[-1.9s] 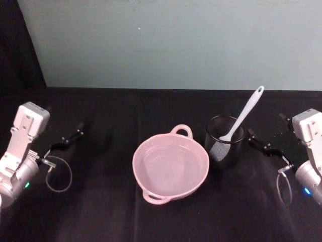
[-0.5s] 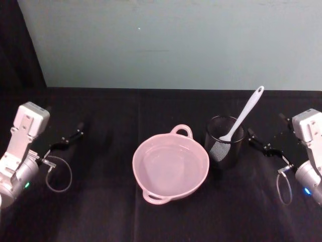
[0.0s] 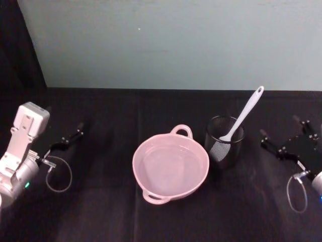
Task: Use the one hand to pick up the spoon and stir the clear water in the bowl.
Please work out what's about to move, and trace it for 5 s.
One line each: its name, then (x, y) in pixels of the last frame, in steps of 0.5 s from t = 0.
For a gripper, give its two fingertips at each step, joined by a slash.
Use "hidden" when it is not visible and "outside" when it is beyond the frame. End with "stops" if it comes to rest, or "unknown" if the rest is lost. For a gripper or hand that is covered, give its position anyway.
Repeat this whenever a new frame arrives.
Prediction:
white silicone spoon: (236, 126) (236, 126) (236, 126) (236, 126) (236, 126) (236, 120) (236, 101) (233, 86) (228, 87) (203, 99) (176, 121)
robot's right gripper: (263, 134)/(293, 120) (253, 123)/(281, 116) (242, 107)/(264, 108) (241, 99)/(258, 105) (241, 98)/(252, 102) (248, 98)/(251, 98) (246, 71)/(249, 70) (237, 56)/(241, 54) (237, 56)/(241, 54) (224, 59)/(228, 57) (169, 105)/(173, 102)

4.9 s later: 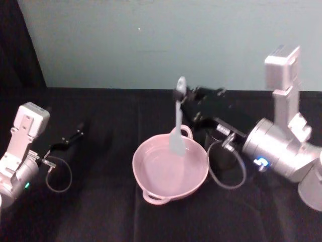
white silicone spoon: (179, 119) (166, 131) (162, 137) (181, 129) (172, 142) (161, 139) (181, 127) (185, 136) (186, 132) (188, 129) (192, 128)
robot's right gripper: (175, 96)/(179, 93) (157, 123)/(160, 120) (159, 113)/(163, 111) (185, 106)/(188, 103) (170, 121)/(174, 118) (155, 121)/(158, 118) (180, 106)/(184, 104) (182, 116)/(186, 113) (154, 130)/(158, 127) (166, 115)/(170, 112) (192, 106)/(196, 104)

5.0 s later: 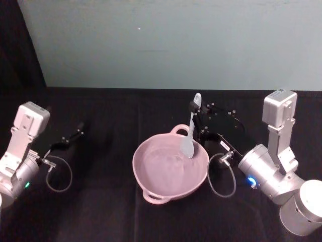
white silicone spoon: (192, 128) (169, 138) (155, 142) (178, 126) (191, 131) (168, 142) (163, 139) (180, 129) (183, 129) (172, 133) (160, 137)
robot's right gripper: (192, 106)/(196, 104) (170, 124)/(174, 121) (148, 123)/(152, 120) (179, 104)/(183, 102) (191, 110)/(195, 107) (164, 127)/(168, 124) (153, 119)/(157, 116) (186, 104)/(190, 102) (184, 116)/(188, 114) (160, 131)/(164, 128) (150, 121)/(154, 118)

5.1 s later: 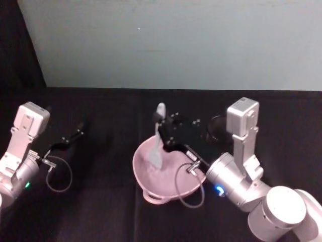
white silicone spoon: (158, 138) (178, 134) (180, 139) (169, 145) (177, 136) (181, 129) (171, 134) (161, 138) (167, 135) (196, 120) (225, 105)
robot's right gripper: (156, 117)/(160, 114) (186, 105)/(190, 103) (181, 119)/(186, 117) (154, 128)/(158, 125) (160, 115)/(164, 113) (188, 105)/(192, 103) (177, 119)/(181, 117) (153, 129)/(157, 126) (164, 107)/(168, 104) (216, 75)/(221, 73) (247, 70)/(251, 69)

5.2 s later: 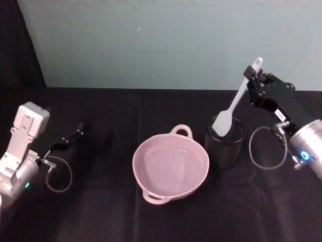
white silicone spoon: (237, 99) (232, 115) (232, 125) (235, 127) (238, 128) stops
robot's right gripper: (248, 73)/(252, 72) (242, 89)/(246, 89) (242, 100)/(245, 100) (240, 101)/(249, 102) (239, 108)/(259, 108) (247, 122)/(274, 116) (265, 131)/(296, 116) (263, 135)/(292, 121) stops

